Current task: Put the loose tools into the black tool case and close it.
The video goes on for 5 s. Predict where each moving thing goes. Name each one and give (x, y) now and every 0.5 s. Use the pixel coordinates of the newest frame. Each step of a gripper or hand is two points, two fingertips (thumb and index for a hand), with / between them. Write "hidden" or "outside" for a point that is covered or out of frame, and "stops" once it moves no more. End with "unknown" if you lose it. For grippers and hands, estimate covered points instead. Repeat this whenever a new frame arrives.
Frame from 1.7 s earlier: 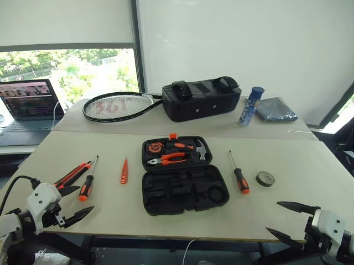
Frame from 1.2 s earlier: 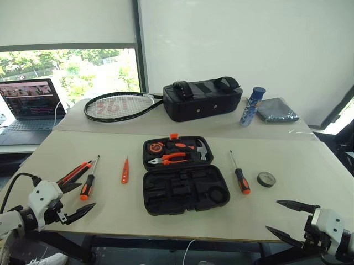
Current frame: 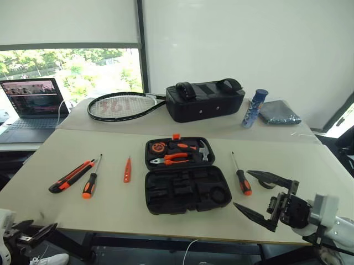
black and orange screwdriver: (88, 182) (88, 182) (96, 169) (115, 137) (165, 165) (171, 172) (173, 175) stops
left gripper: (34, 220)/(58, 223) (72, 198)/(86, 200) (100, 171)/(108, 174) (112, 139)/(119, 144) (152, 164)/(155, 172) (158, 170)/(159, 177) (163, 173)/(162, 180) (170, 173)/(168, 179) (175, 173)/(172, 178) (177, 172)/(175, 175) (177, 171)/(176, 175)
right gripper: (247, 172)/(233, 203) (246, 180)/(234, 210) (250, 187)/(238, 217) (261, 195)/(248, 224) (268, 195)/(252, 221) (270, 190)/(251, 214) (269, 188)/(250, 212) (267, 187)/(248, 211) (266, 186)/(246, 210) (264, 185)/(244, 209) (268, 185)/(248, 208)

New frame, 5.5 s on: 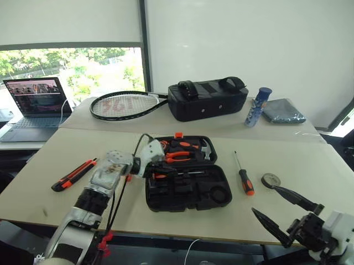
black and orange screwdriver: (244, 177) (244, 177) (244, 177) (243, 176) (215, 162) (198, 168) (192, 175) (194, 177) stops
left gripper: (178, 170)/(176, 174) (159, 157)/(159, 172) (147, 160)/(149, 184) (149, 159)/(152, 184) (142, 161)/(147, 185) (137, 165)/(143, 188) (135, 168)/(142, 190) (136, 166)/(143, 189) stops
right gripper: (272, 185)/(252, 208) (264, 184)/(250, 196) (248, 177)/(241, 179) (248, 180)/(240, 184) (224, 162)/(222, 171) (208, 164)/(207, 173) (202, 169)/(201, 177) (203, 172)/(202, 179) (202, 169)/(201, 179) (196, 166)/(195, 176) (189, 175)/(188, 179)
human hand: outside outside outside (8, 135)/(21, 133) (4, 137)/(16, 137) (6, 136)/(19, 135) (9, 134)/(23, 133) (7, 134)/(20, 132) (6, 134)/(18, 133) (7, 134)/(21, 134) (6, 139)/(17, 139)

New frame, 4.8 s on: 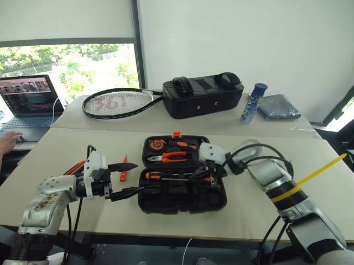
orange voltage tester pen: (123, 170) (123, 170) (123, 170) (123, 170) (123, 170) (123, 170) (123, 169) (129, 166) (161, 173) (165, 182) (164, 184)
left gripper: (138, 166)/(144, 188) (138, 166)/(144, 188) (130, 163)/(137, 185) (111, 165)/(124, 180) (99, 165)/(117, 170) (126, 166)/(135, 169) (122, 166)/(128, 168) (126, 164)/(131, 167) (156, 170)/(156, 178) (161, 178)/(161, 185) (160, 180)/(161, 186)
right gripper: (190, 175)/(189, 179) (188, 175)/(186, 179) (193, 164)/(192, 167) (216, 159)/(213, 173) (236, 164)/(228, 191) (235, 162)/(227, 193) (232, 155)/(223, 186) (231, 153)/(223, 184) (232, 158)/(224, 189) stops
human hand: (8, 134)/(21, 133) (2, 146)/(10, 148) outside outside outside outside outside outside outside outside outside

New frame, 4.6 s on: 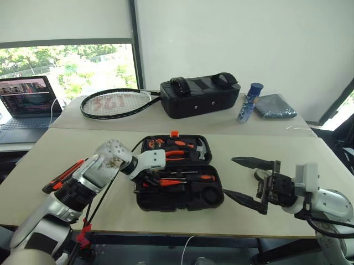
left gripper: (160, 179)/(160, 186) (160, 180)/(161, 186) (161, 181)/(161, 187) (160, 181)/(160, 187) (157, 181)/(158, 188) (155, 181)/(157, 187) (158, 182)/(159, 188) (157, 181)/(157, 191) (158, 174)/(156, 196) (160, 172)/(158, 184) (162, 178)/(160, 183)

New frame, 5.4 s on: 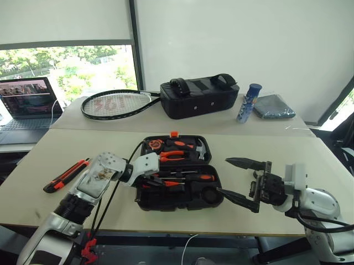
left gripper: (165, 182)/(163, 185) (165, 182)/(163, 186) (167, 181)/(165, 185) (168, 184)/(165, 187) (168, 179)/(166, 183) (171, 180)/(168, 183) (169, 181)/(167, 185) (132, 182)/(136, 186) (78, 182)/(91, 188) (30, 178)/(52, 184) (46, 172)/(63, 177)
right gripper: (225, 160)/(216, 188) (226, 161)/(216, 190) (226, 161)/(217, 189) (226, 159)/(217, 187) (226, 159)/(217, 187) (226, 158)/(217, 186) (227, 156)/(216, 185) (227, 159)/(218, 187) (229, 162)/(219, 191) (229, 165)/(221, 195) (228, 166)/(219, 195)

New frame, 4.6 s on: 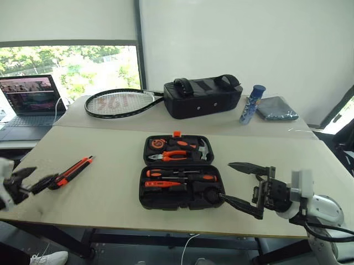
orange and black utility knife: (70, 173) (67, 173) (76, 170) (132, 153) (171, 189) (172, 197) stops
left gripper: (36, 168)/(58, 174) (48, 173)/(64, 178) (67, 173)/(78, 178) (122, 154)/(125, 166) (158, 187)/(159, 198) (159, 194)/(159, 205) (158, 194)/(157, 205) (166, 187)/(167, 208) (172, 181)/(168, 202) (172, 189)/(170, 200) (173, 191)/(170, 194)
right gripper: (228, 164)/(219, 194) (228, 166)/(219, 196) (229, 168)/(220, 197) (234, 171)/(226, 200) (237, 174)/(227, 203) (238, 172)/(226, 200) (238, 167)/(225, 195) stops

